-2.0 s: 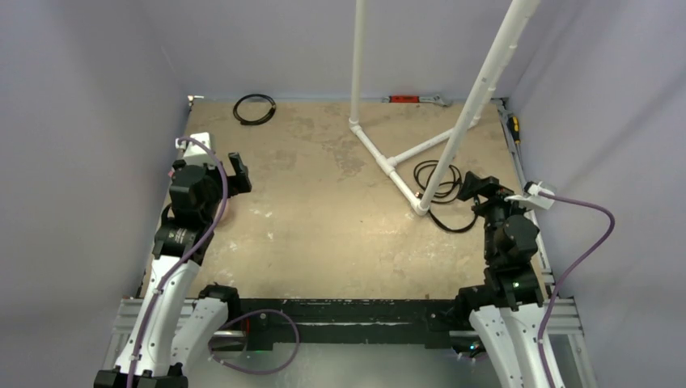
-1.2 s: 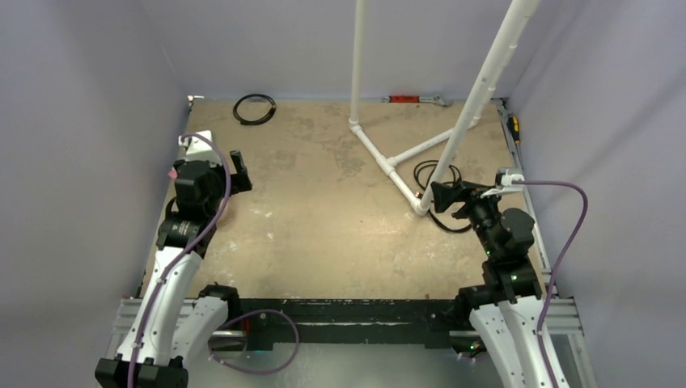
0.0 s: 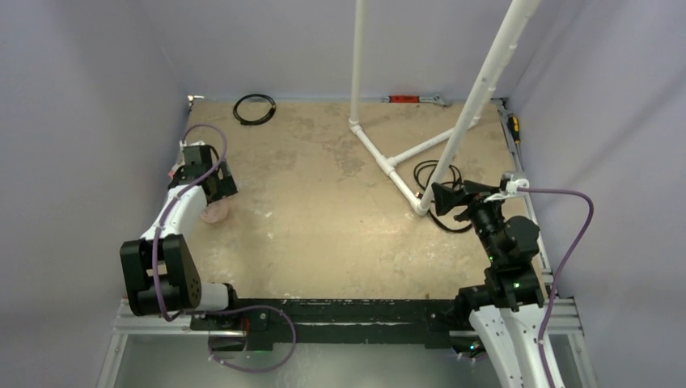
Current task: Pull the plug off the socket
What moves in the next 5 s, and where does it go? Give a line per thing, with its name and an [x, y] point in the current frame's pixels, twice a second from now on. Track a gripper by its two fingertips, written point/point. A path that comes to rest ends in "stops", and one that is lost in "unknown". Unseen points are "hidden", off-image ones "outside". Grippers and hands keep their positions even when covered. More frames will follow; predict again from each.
pink and white cube socket: [182, 167] [182, 167] [182, 167] [182, 167] [182, 167] [223, 162] [275, 167] [300, 169] [300, 169] hidden hidden
round pink power strip with cord: [215, 210] [215, 210] [210, 211] [206, 212] [215, 211] [250, 212] [288, 229] hidden [303, 235] stops
robot's left gripper: [197, 202]/[227, 193] [199, 204]/[229, 197] [196, 203]/[217, 198] [201, 201]/[213, 198] [211, 196]/[220, 195] [250, 196]/[259, 197] [306, 212]/[314, 213] [350, 232]/[354, 233] [297, 177]/[330, 177] [286, 174]/[317, 169] [287, 176]/[316, 170]
robot's right gripper: [434, 182]/[464, 179] [434, 182]/[465, 180] [435, 182]/[465, 179] [435, 182]/[465, 179] [434, 186]/[464, 180] [414, 195]/[439, 187] [408, 199]/[431, 190] [409, 200]/[432, 191] [408, 201]/[430, 193] stops

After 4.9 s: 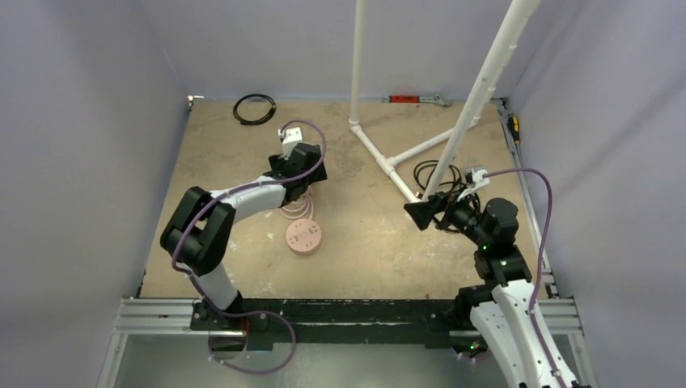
pink and white cube socket: hidden hidden [315, 168] [333, 184] [336, 201] [333, 200] [333, 199] [333, 199] [334, 202] [335, 203] [339, 213]
blue plug adapter: hidden hidden [326, 165] [347, 189] [352, 210] [347, 206] [348, 205] [354, 200] [357, 199] [357, 197] [359, 209]
round pink power strip with cord: [303, 235] [302, 233] [302, 239] [307, 244] [306, 254] [298, 258] stops
robot's left gripper: [287, 175]/[316, 169] [294, 174]/[312, 170] [301, 175]/[320, 175] [325, 186]/[338, 196] [330, 204]/[338, 217] [324, 203]/[334, 214] [325, 203]/[334, 213] [327, 203]/[336, 213] [329, 205]/[337, 215] [330, 207]/[337, 218] [333, 217]/[339, 233]
robot's right gripper: [405, 204]/[428, 196] [403, 204]/[425, 196] [401, 207]/[422, 198] [392, 213]/[408, 198] [363, 222]/[375, 205] [350, 223]/[367, 205] [344, 220]/[365, 202] [356, 209]/[380, 195] [360, 206]/[385, 195] [362, 203]/[385, 194] [358, 206]/[376, 200]

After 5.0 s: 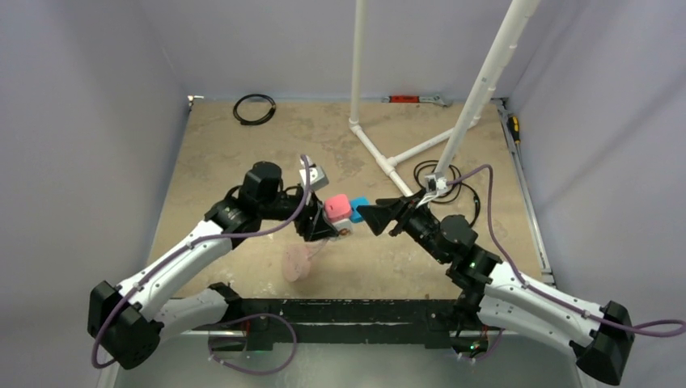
pink and white cube socket: [339, 213] [335, 216] [335, 219] [337, 224] [340, 227] [341, 228] [343, 229] [340, 228] [340, 229] [346, 230] [347, 230]
blue plug adapter: [359, 209] [356, 211] [356, 214] [359, 219] [360, 222] [361, 223] [361, 222] [359, 223] [358, 225] [364, 226] [365, 226]
round pink power strip with cord: [297, 262] [292, 264] [289, 266] [289, 267] stops
robot's left gripper: [332, 216]/[338, 231] [326, 216]/[334, 235] [327, 219]/[334, 237] [330, 224]/[337, 242] [332, 226]/[339, 245] [333, 227]/[339, 246] [334, 228]/[341, 247] [331, 227]/[338, 246] [329, 229]/[337, 248] [335, 228]/[342, 248] [337, 229]/[344, 249]
robot's right gripper: [359, 206]/[376, 199] [368, 210]/[376, 212] [359, 217]/[364, 219] [356, 218]/[359, 220] [354, 222]/[356, 224] [354, 224]/[356, 226] [354, 223]/[356, 225] [354, 223]/[354, 225] [352, 226]/[353, 227] [358, 227]/[359, 229] [360, 227]/[362, 229]

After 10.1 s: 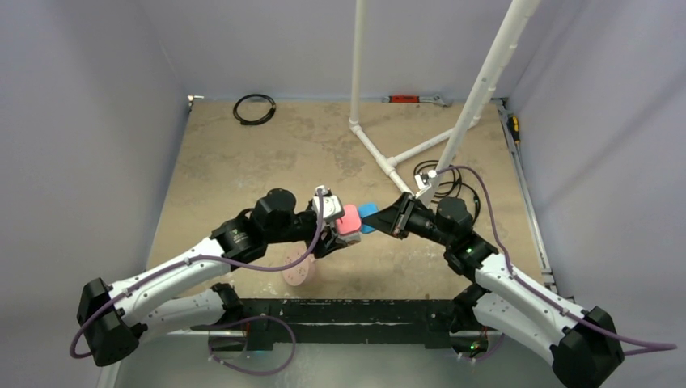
pink and white cube socket: [348, 224] [346, 226] [344, 233] [345, 237] stops
blue plug adapter: [369, 218] [368, 220] [369, 215] [379, 212] [391, 210] hidden hidden hidden [386, 221] hidden hidden
round pink power strip with cord: [297, 267] [293, 269] [285, 272] stops
robot's left gripper: [338, 221]/[345, 241] [336, 223]/[343, 242] [332, 223]/[341, 243] [330, 220]/[341, 240] [302, 193]/[323, 208] [285, 188]/[310, 199] stops
robot's right gripper: [364, 217]/[366, 219] [363, 220]/[364, 222] [366, 213]/[368, 215] [369, 212]/[371, 213] [386, 211]/[391, 212] [392, 212]/[397, 212] [389, 216]/[394, 216] [378, 214]/[393, 213] [363, 210]/[388, 209] [341, 226]/[367, 219] [344, 238]/[369, 232]

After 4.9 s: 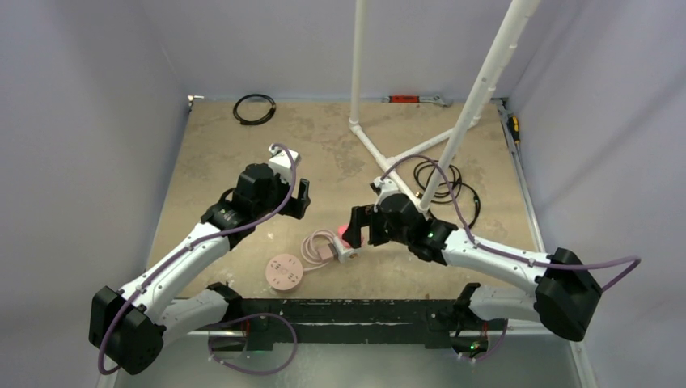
pink and white cube socket: [346, 242] [346, 242] [346, 241] [346, 238] [348, 224] [358, 213] [361, 213] [362, 216] [359, 221] [356, 226] [355, 228]
round pink power strip with cord: [284, 271] [284, 271] [284, 271] [285, 272] [293, 277] [308, 276] [308, 274] [306, 275] [302, 276] [298, 277] [296, 278]
robot's left gripper: [283, 189]/[308, 200] [283, 190]/[308, 201] [283, 190]/[309, 201] [291, 193]/[314, 205] [328, 196]/[341, 210] [327, 196]/[341, 213] [331, 223]/[346, 241] [335, 232]/[346, 243] [338, 239]/[344, 246] [334, 244]/[341, 250] [334, 245]/[341, 251]
robot's right gripper: [343, 235]/[369, 229] [338, 245]/[363, 238] [335, 252]/[359, 247] [340, 248]/[357, 243] [343, 234]/[359, 226] [353, 222]/[370, 215] [356, 220]/[373, 216] [355, 223]/[372, 220] [353, 226]/[371, 224] [350, 232]/[367, 231] [346, 234]/[365, 233]

